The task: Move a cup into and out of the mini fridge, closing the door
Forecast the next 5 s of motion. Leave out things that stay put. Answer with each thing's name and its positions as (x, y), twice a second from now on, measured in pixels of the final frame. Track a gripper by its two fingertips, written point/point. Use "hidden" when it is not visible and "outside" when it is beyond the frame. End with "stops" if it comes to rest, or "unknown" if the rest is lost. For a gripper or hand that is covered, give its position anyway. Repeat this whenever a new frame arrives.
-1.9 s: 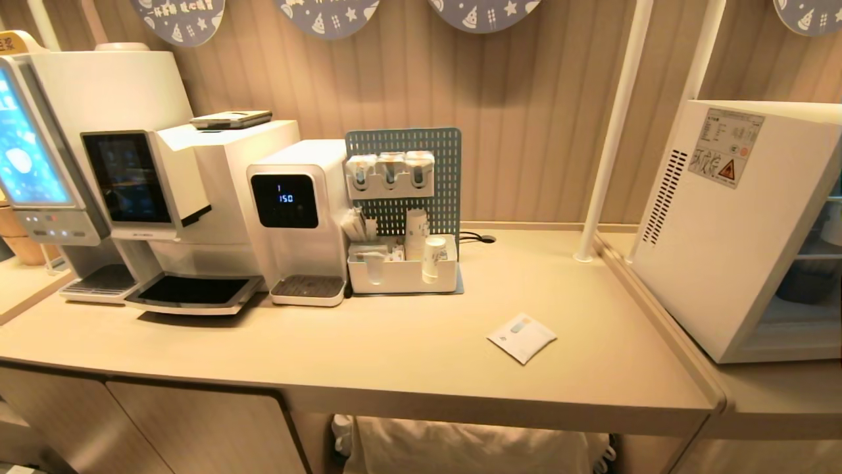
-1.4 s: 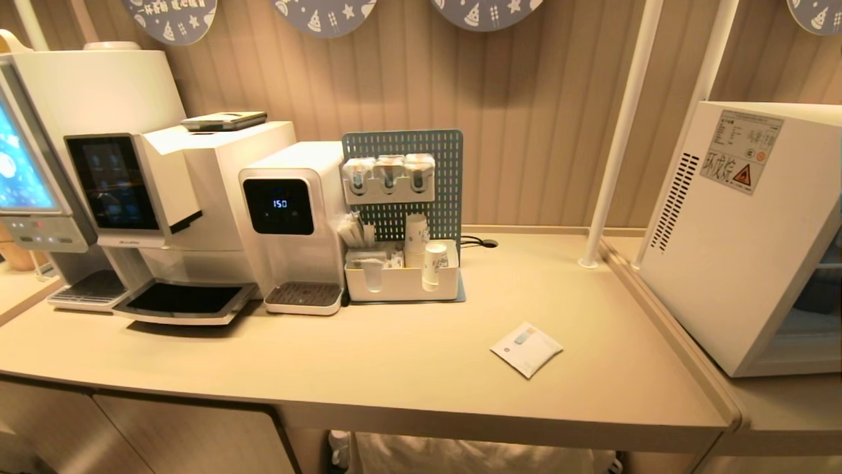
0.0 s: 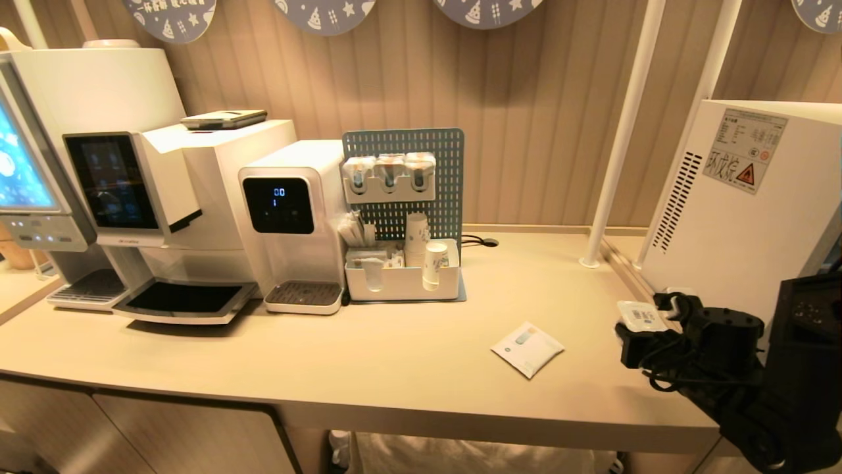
small white sealed yogurt cup: (641, 329) (617, 348) stops
robot's right gripper: (623, 331)/(639, 331) (603, 352)/(618, 352) (603, 363)/(618, 363) (605, 356)/(620, 355) (607, 356)/(623, 355) (600, 357)/(628, 356) (596, 360)/(641, 358) (625, 356)/(687, 356) (758, 303)/(773, 303) outside outside

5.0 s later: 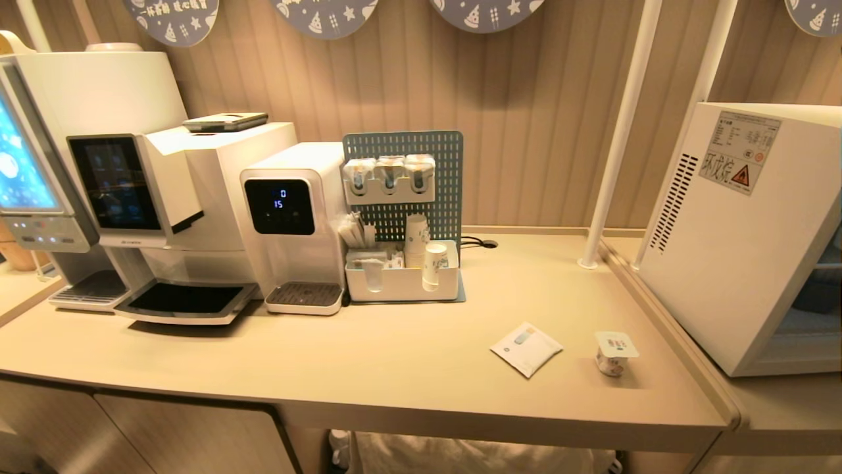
small white sealed yogurt cup: (614, 354) (607, 343) (600, 332) (585, 323) (555, 316) (525, 308) (489, 305) (447, 306) (405, 307) (364, 308) (328, 309)
mini fridge door with glass window: hidden hidden hidden hidden hidden hidden (819, 298) (799, 287) (771, 288) (742, 289) (706, 291)

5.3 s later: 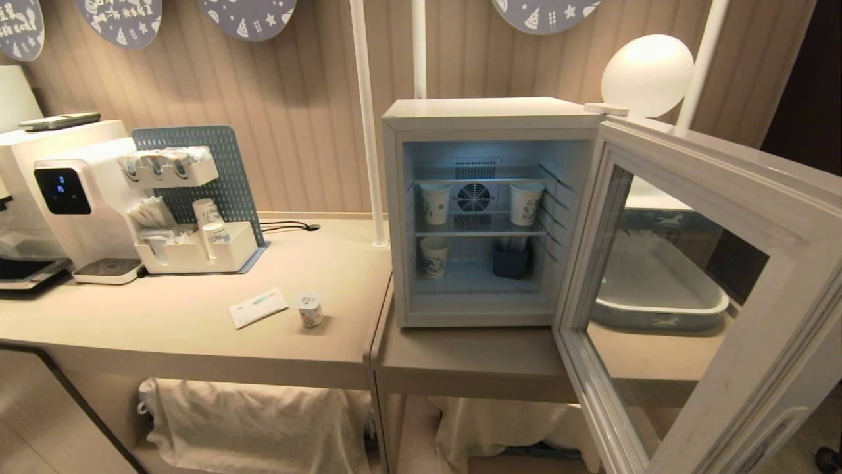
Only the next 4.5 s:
mini fridge door with glass window: (685, 292) (688, 292) (686, 293) (647, 295) (554, 265) (502, 236) stops
robot's right gripper: outside outside (769, 301)/(770, 302) (699, 304)/(699, 304) (549, 252)/(550, 252) (488, 248)/(490, 248) (541, 235)/(542, 235) outside outside outside

